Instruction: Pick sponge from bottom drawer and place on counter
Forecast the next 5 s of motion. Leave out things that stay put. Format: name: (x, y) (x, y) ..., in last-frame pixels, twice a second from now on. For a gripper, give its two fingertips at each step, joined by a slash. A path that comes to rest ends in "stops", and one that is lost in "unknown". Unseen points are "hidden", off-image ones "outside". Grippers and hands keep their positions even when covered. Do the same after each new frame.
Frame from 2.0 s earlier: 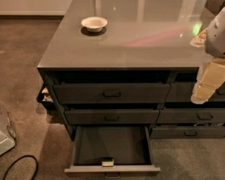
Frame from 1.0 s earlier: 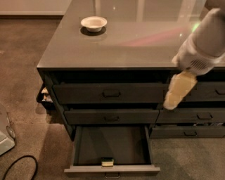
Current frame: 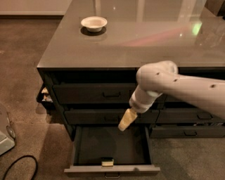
robot gripper: (121, 129)/(139, 100) (117, 141)/(137, 116) (117, 149)/(139, 128) (115, 152)/(139, 135) (112, 149)/(137, 138) (110, 148)/(136, 142) (111, 151)/(136, 149) (104, 153)/(130, 152) (101, 154)/(126, 155) (99, 155)/(124, 158) (99, 156)/(124, 160)

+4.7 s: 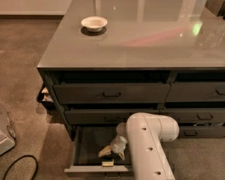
yellow and green sponge: (108, 162) (108, 162) (108, 162) (108, 162) (108, 162) (109, 162) (109, 161) (114, 157) (120, 152) (127, 146) (137, 141)
robot gripper: (99, 156)/(123, 160) (99, 156)/(124, 161) (98, 157)/(123, 162) (98, 159)/(121, 163) (100, 162)/(115, 164) (102, 163)/(115, 163) (103, 163)/(116, 162) (107, 159)/(120, 156) (112, 154)/(126, 150) (119, 150)/(133, 143) (129, 146)/(143, 137)

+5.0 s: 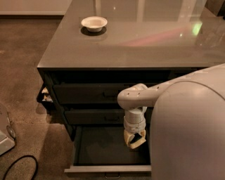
yellow and green sponge: (137, 141) (136, 140) (139, 138) (153, 146) (162, 144) (167, 139) (162, 129) (150, 108) (126, 83) (100, 62) (87, 53)
robot gripper: (129, 146)/(143, 137) (128, 145)/(143, 136) (131, 143)/(146, 134) (143, 151)/(161, 141) (150, 149)/(171, 139) (153, 144)/(176, 133) (149, 135)/(171, 123) (137, 114)/(160, 102) (114, 90)/(136, 77) (89, 70)/(110, 58) (77, 60)/(97, 50)

